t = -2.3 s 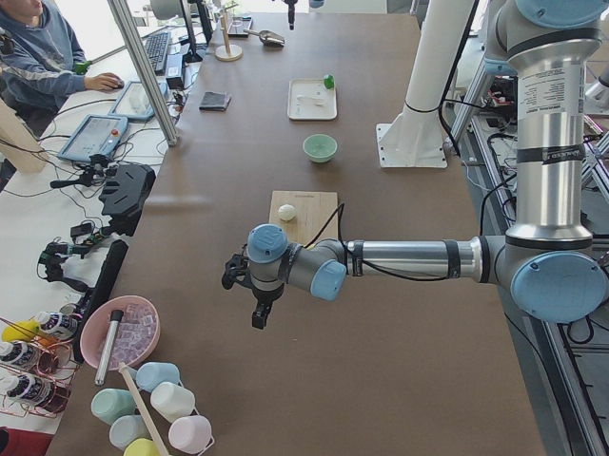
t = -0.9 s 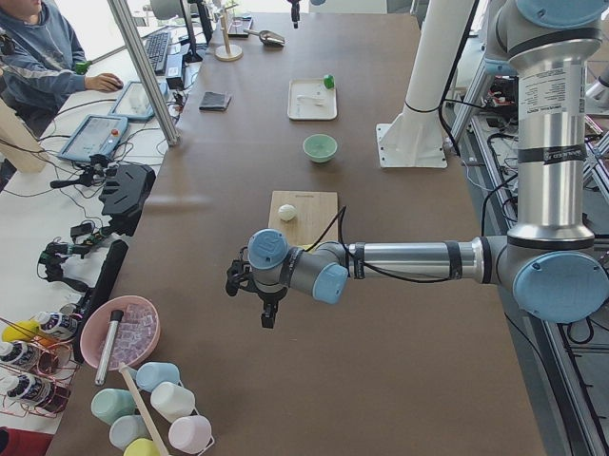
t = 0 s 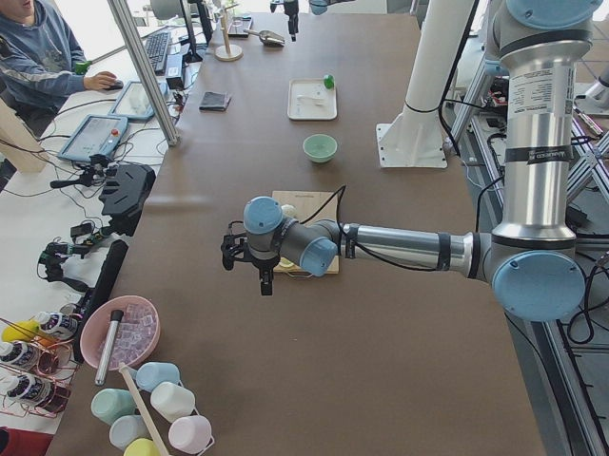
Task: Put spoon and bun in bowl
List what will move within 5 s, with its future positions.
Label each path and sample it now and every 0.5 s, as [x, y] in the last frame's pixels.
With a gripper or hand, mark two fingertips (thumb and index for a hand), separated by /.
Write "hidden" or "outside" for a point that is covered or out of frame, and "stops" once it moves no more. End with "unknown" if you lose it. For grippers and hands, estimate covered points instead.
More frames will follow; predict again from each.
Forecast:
white spoon: [309, 98] [309, 98] [309, 98] [309, 98] [309, 98] [309, 98] [309, 102] [309, 108] [310, 119] [315, 127] [316, 135]
robot's left gripper: [267, 291]/[267, 262] [267, 262]/[264, 236] [269, 250]/[266, 224] [269, 248]/[266, 222] [269, 246]/[266, 220] [270, 242]/[267, 217] [278, 226]/[274, 202] [295, 207]/[290, 185] [298, 215]/[295, 194] [295, 225]/[292, 204] [294, 228]/[291, 207]
robot's right gripper: [294, 45]/[297, 37] [292, 66]/[298, 58] [299, 82]/[306, 73] [304, 98]/[311, 89] [303, 104]/[309, 96] [306, 102]/[307, 100] [303, 103]/[305, 101] [301, 110]/[303, 108] [301, 117]/[304, 116] [306, 125]/[309, 124] [309, 129]/[313, 127]

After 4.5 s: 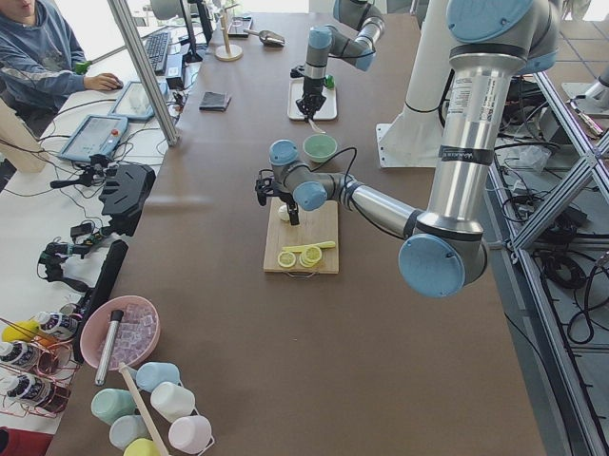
white spoon: [315, 126] [315, 135] [316, 142] [316, 142] hidden hidden hidden [316, 142] hidden hidden hidden
white bun: [286, 212] [286, 212] [286, 212] [286, 212] [285, 192] [288, 172] [301, 161] [313, 151] hidden hidden hidden
robot's left gripper: [295, 225]/[292, 204] [294, 228]/[291, 207] [289, 221]/[287, 201] [286, 218]/[284, 204] [284, 204]/[283, 201] [292, 163]/[291, 160] [308, 142]/[307, 140] [313, 154]/[308, 143] [307, 169]/[301, 150] [278, 209]/[280, 190] [254, 263]/[263, 240]
robot's right gripper: [306, 124]/[309, 123] [310, 129]/[313, 128] [298, 123]/[314, 119] [295, 114]/[312, 110] [289, 100]/[305, 95] [285, 90]/[299, 84] [282, 78]/[294, 71] [284, 68]/[294, 60] [281, 62]/[290, 54] [283, 49]/[289, 40] [289, 36]/[291, 26]

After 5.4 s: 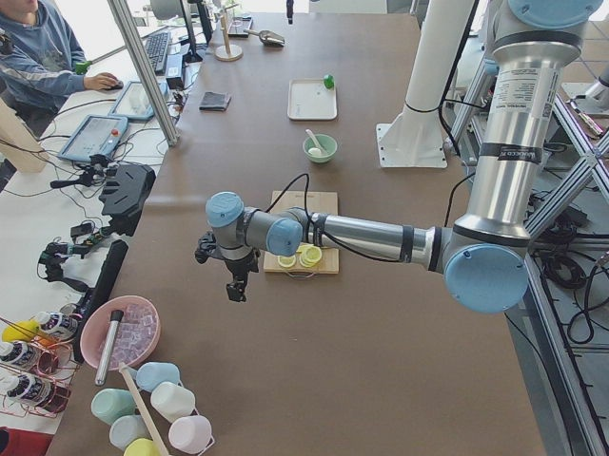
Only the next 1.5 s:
human hand: [112, 80]/[122, 83] [57, 45]/[63, 42] [8, 13]/[11, 5] [16, 12]/[26, 6]

